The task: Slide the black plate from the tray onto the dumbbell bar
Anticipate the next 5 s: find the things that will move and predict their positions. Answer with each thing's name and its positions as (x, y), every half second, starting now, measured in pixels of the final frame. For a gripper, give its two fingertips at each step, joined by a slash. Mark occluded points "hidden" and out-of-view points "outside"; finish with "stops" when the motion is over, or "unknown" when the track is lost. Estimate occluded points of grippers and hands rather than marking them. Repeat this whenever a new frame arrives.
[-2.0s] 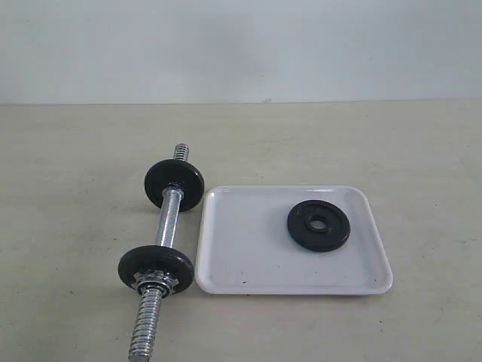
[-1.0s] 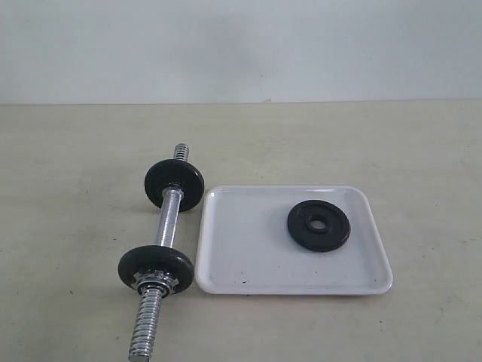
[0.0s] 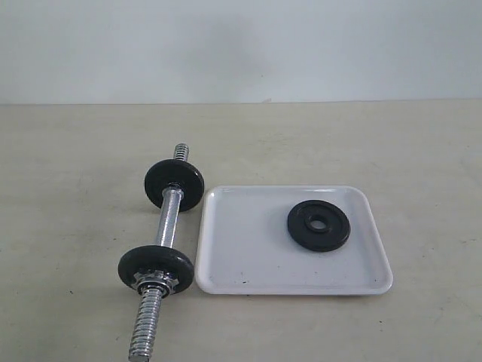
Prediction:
robot's left gripper: outside outside outside outside outside outside outside outside (65, 129)/(67, 129) (152, 185)/(154, 185) (161, 166)/(163, 165)
robot's right gripper: outside outside outside outside outside outside outside outside (479, 68)/(479, 68) (478, 67)/(478, 67) (474, 91)/(474, 91)

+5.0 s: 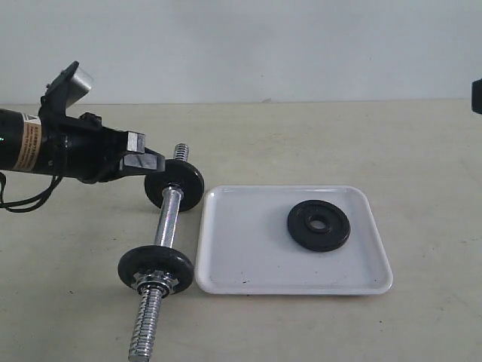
chrome dumbbell bar with plates: (163, 241) (163, 241) (163, 241) (163, 241) (163, 239) (155, 237) (138, 233) (118, 228) (107, 223) (108, 228) (110, 230)
robot's left gripper: (161, 166)/(163, 165) (132, 186)/(172, 173) (148, 226)/(189, 217) (157, 218)/(196, 209) (174, 220)/(210, 207) (187, 222)/(202, 218) (186, 226)/(198, 226) (160, 210)/(172, 215) (147, 200)/(158, 208) (148, 209)/(159, 217) (151, 211)/(162, 218)
robot's right gripper: (474, 91)/(474, 91) (473, 102)/(473, 102) (473, 101)/(473, 101) (474, 99)/(474, 99) (474, 92)/(474, 92) (474, 92)/(474, 92) (474, 92)/(474, 92) (474, 91)/(474, 91) (474, 91)/(474, 91) (474, 62)/(474, 62) (379, 81)/(379, 81)

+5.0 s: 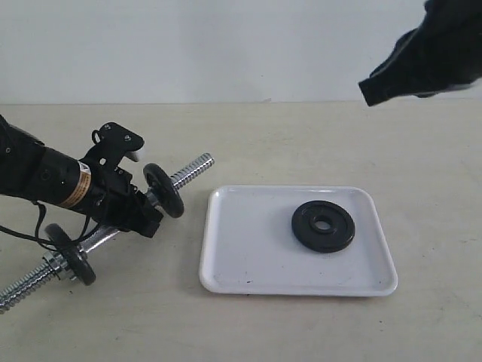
robot's right gripper: (379, 81)/(379, 81) (383, 84)/(383, 84) (318, 158)/(371, 133) (308, 208)/(367, 188) (292, 216)/(352, 194) (304, 236)/(363, 210) (289, 232)/(346, 207) (297, 243)/(354, 220) (297, 252)/(355, 231) (300, 258)/(360, 237) (298, 254)/(348, 236)

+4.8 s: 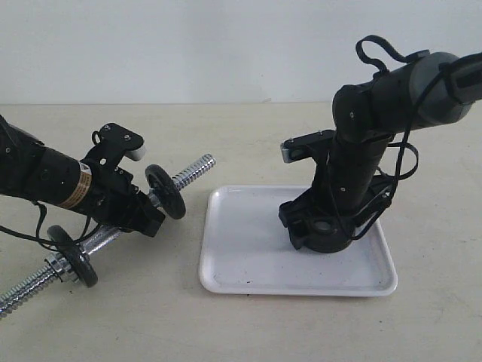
black weight plate: (323, 226) (318, 225) (305, 226) (293, 216) (282, 193) (283, 174) (295, 161) (296, 157) (295, 154) (282, 157) (271, 160)
chrome dumbbell bar with plates: (111, 232) (111, 232) (111, 232) (112, 232) (116, 230) (121, 224) (127, 215) (129, 221) (134, 227) (140, 226) (142, 223)
robot's left gripper: (153, 212)/(164, 219) (153, 212)/(164, 219) (153, 212)/(164, 219) (155, 213)/(166, 220) (160, 214)/(169, 223) (165, 215)/(172, 226) (167, 193)/(173, 207) (168, 209)/(173, 223) (173, 212)/(177, 226) (183, 211)/(186, 227) (184, 206)/(187, 221)
robot's right gripper: (296, 257)/(355, 237) (298, 253)/(348, 236) (274, 243)/(319, 224) (255, 238)/(301, 228) (258, 179)/(292, 190) (257, 179)/(289, 191) (281, 153)/(308, 174) (282, 151)/(307, 172) (281, 145)/(305, 168) (261, 152)/(287, 174) (253, 153)/(281, 178)

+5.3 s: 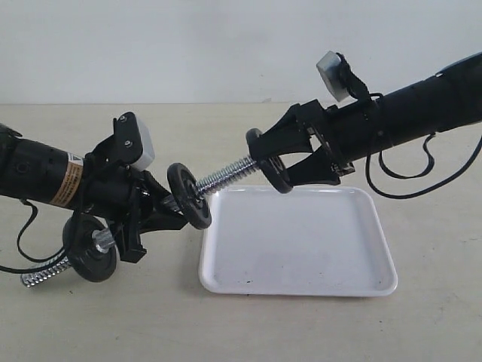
black weight plate: (269, 161) (267, 157) (266, 153) (261, 152) (258, 156) (264, 160) (266, 160) (264, 155) (258, 162) (255, 164) (245, 179)
chrome dumbbell bar with plates: (142, 221) (142, 221) (142, 221) (140, 221) (140, 221) (141, 222) (144, 221) (147, 219) (151, 219) (153, 219) (156, 221)
robot's left gripper: (184, 205)/(187, 221) (184, 205)/(187, 220) (184, 205)/(187, 220) (184, 204)/(187, 219) (182, 205)/(186, 220) (185, 205)/(188, 221) (186, 206)/(189, 221) (189, 201)/(193, 217) (194, 202)/(198, 217) (196, 202)/(200, 217) (202, 203)/(205, 218)
robot's right gripper: (253, 151)/(280, 177) (249, 140)/(277, 167) (251, 144)/(279, 171) (244, 142)/(273, 170) (239, 150)/(270, 173) (249, 154)/(279, 177) (246, 146)/(276, 172) (246, 146)/(276, 172) (239, 150)/(270, 175) (236, 155)/(267, 175) (225, 148)/(261, 171)

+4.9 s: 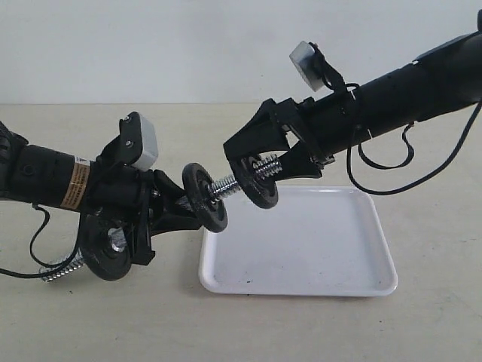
black weight plate: (252, 175) (215, 195) (196, 185) (163, 170) (134, 166) (125, 169) (147, 175) (164, 178) (192, 175) (228, 176) (246, 180)
chrome dumbbell bar with plates: (158, 220) (148, 224) (134, 218) (115, 219) (102, 225) (104, 229) (128, 237) (142, 239) (158, 229) (187, 225) (205, 229)
white tray: (297, 241) (297, 241) (297, 241) (297, 241) (297, 241) (297, 241) (297, 241) (297, 241) (307, 244) (331, 254) (347, 261)
robot's left gripper: (201, 202)/(204, 218) (194, 206)/(197, 221) (171, 200)/(177, 214) (151, 183)/(163, 188) (125, 192)/(140, 191) (117, 197)/(132, 192) (146, 207)/(161, 204) (160, 208)/(176, 205) (164, 203)/(184, 202) (232, 126)/(256, 120) (232, 126)/(256, 120)
robot's right gripper: (226, 151)/(262, 174) (210, 70)/(235, 103) (222, 134)/(243, 123) (251, 166)/(288, 155) (252, 159)/(293, 153) (251, 159)/(293, 154) (250, 161)/(291, 157) (249, 162)/(290, 158) (248, 163)/(289, 160) stops

